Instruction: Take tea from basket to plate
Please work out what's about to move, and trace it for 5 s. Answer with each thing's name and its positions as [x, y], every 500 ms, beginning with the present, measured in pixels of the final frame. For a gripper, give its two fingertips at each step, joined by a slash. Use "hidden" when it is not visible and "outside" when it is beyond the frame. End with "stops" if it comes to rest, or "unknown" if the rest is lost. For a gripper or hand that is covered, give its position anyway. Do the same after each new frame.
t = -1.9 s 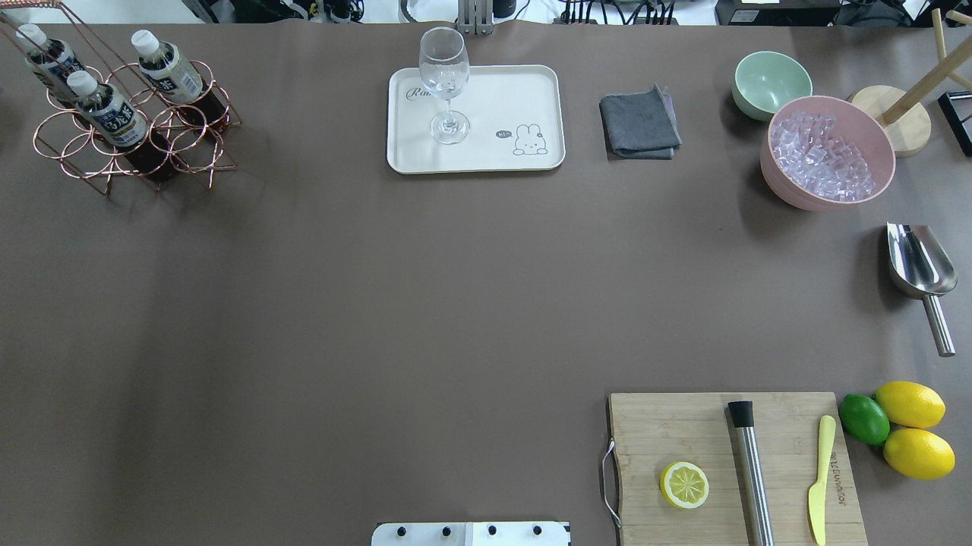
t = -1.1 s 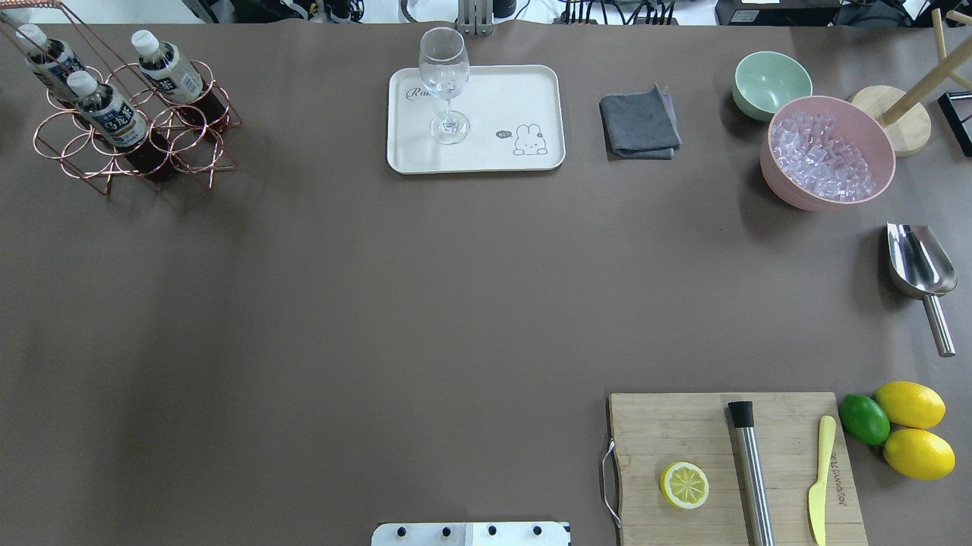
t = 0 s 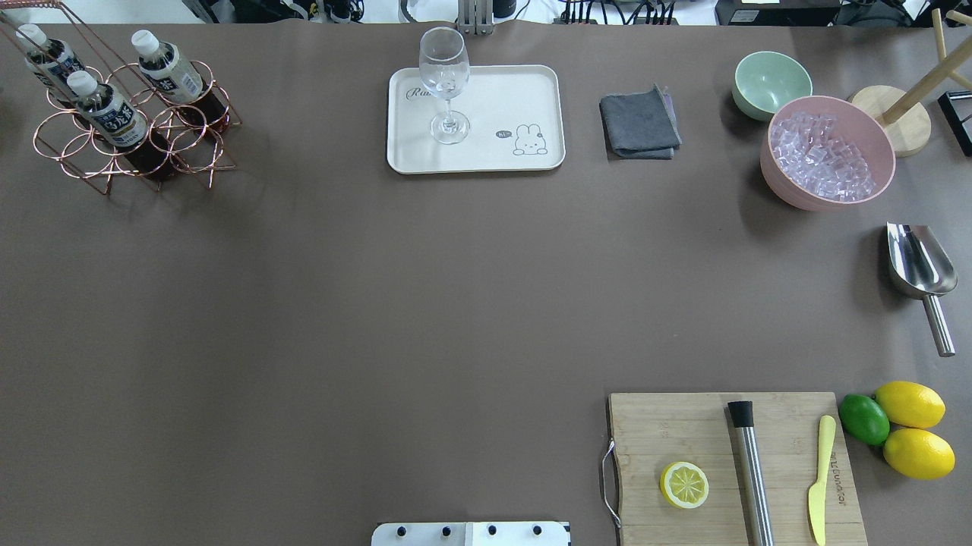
copper wire basket: [129, 115] [129, 115] [129, 115] [129, 115] [129, 115] [120, 120] [130, 132] [142, 145] [220, 203] [298, 262] [350, 298]
tea bottle with white cap: [182, 85] [182, 85] [182, 85] [182, 84] [181, 84] [176, 78] [189, 82] [205, 89] [285, 153] [365, 217] [418, 256]
tea bottle with white cap: [125, 129] [125, 129] [125, 129] [125, 128] [125, 128] [117, 131] [125, 141] [136, 152] [216, 218] [296, 284] [350, 324]
tea bottle with white cap: [68, 80] [68, 80] [68, 80] [68, 80] [67, 80] [51, 97] [54, 104] [61, 113] [143, 170] [226, 228] [283, 263]
robot's left gripper: outside [13, 11]/[23, 65] [31, 3]/[37, 57] [33, 12]/[36, 44] [25, 9]/[26, 22] outside/[6, 5] outside/[7, 7] [48, 33]/[49, 51] [152, 133]/[154, 152] [260, 203]/[259, 223] [320, 207]/[319, 226]

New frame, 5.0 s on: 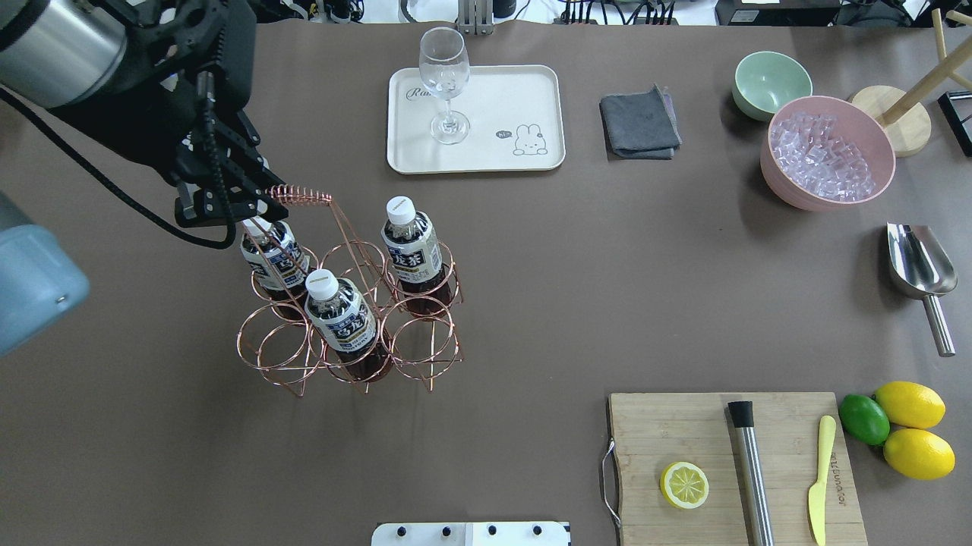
copper wire basket: [348, 300] [375, 285] [411, 306] [428, 315] [440, 321] stops
tea bottle with white cap: [416, 258] [442, 247] [479, 270] [494, 278] [505, 284] [504, 280] [503, 279] [504, 282] [504, 282] [515, 262] [531, 233]
tea bottle with white cap: [348, 326] [375, 308] [412, 331] [429, 342] [442, 349] stops
tea bottle with white cap: [279, 265] [318, 250] [350, 273] [365, 281] [377, 288] stops
robot's left gripper: [316, 206]/[315, 224] [352, 217]/[352, 235] [390, 220]/[390, 239] [411, 240]/[412, 258] [421, 247]/[422, 265] stops
robot's right gripper: outside outside outside outside [860, 163]/[913, 198] [703, 175]/[757, 215] [577, 189]/[631, 238] [493, 191]/[545, 234] [482, 235]/[514, 260] [484, 247]/[507, 265] [504, 225]/[528, 243]

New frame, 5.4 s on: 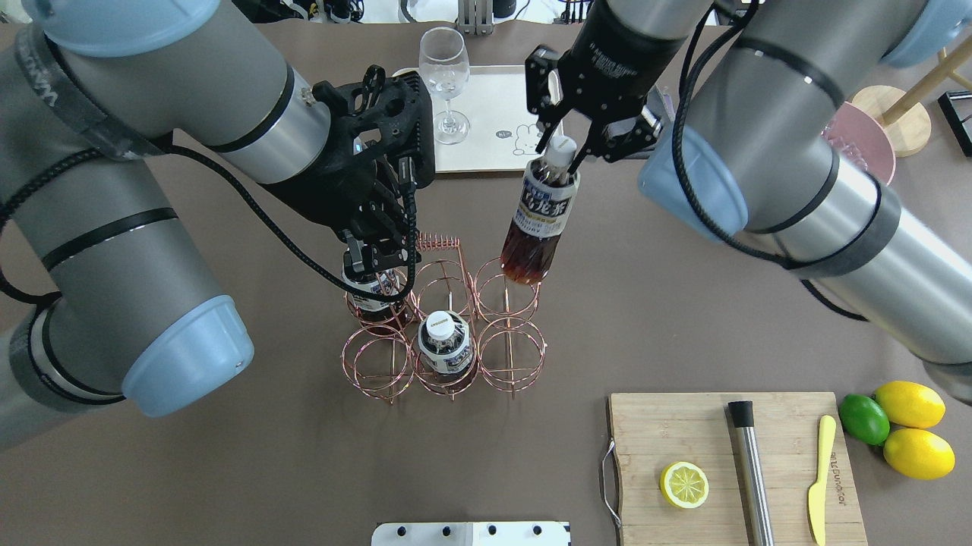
copper wire basket: [443, 322] [444, 314] [434, 274] [322, 210] [210, 145] [178, 136] [146, 127] [118, 112] [111, 97] stops
tea bottle with white cap: [542, 212] [581, 51] [570, 18] [547, 53] [524, 87] [522, 91] stops
tea bottle with white cap: [445, 350] [446, 343] [434, 300] [321, 235] [209, 170] [172, 155] [136, 141] [107, 124] [103, 109] stops
tea bottle with white cap: [378, 290] [379, 283] [366, 245] [247, 183] [127, 120] [97, 110] [68, 101] [46, 86] [44, 69] stops
robot's left gripper: [417, 248]/[417, 266] [416, 244]/[417, 263] [388, 197]/[389, 217] [267, 80]/[271, 100] [84, 38]/[85, 57] [24, 27]/[24, 44] outside outside outside/[5, 11] outside/[14, 13] outside/[9, 18]
robot's right gripper: [546, 146]/[574, 163] outside outside [541, 27]/[563, 35] [525, 52]/[547, 59] [518, 55]/[548, 63] [565, 26]/[631, 40] [761, 83]/[832, 87] outside outside outside

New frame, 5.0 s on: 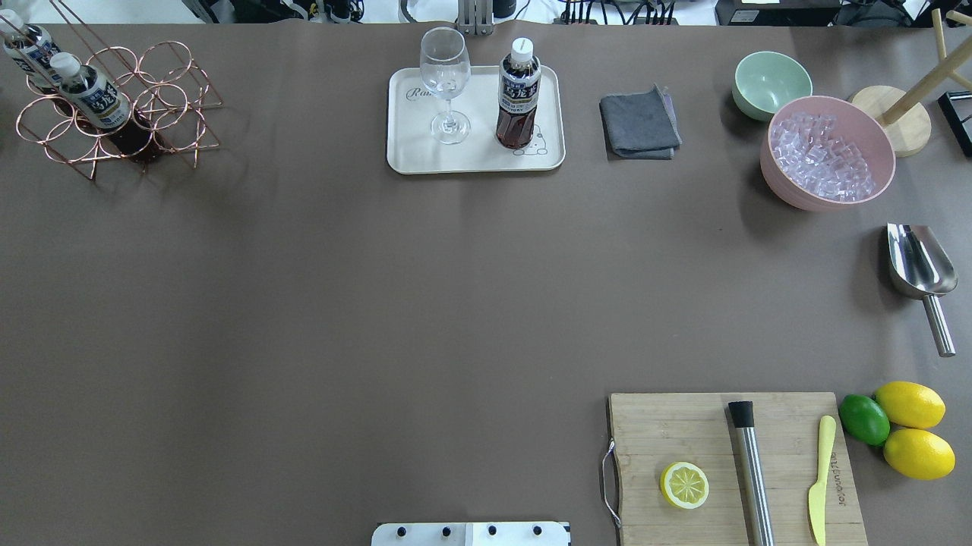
robot's left gripper: outside/[9, 19] outside outside outside outside outside outside outside outside outside outside

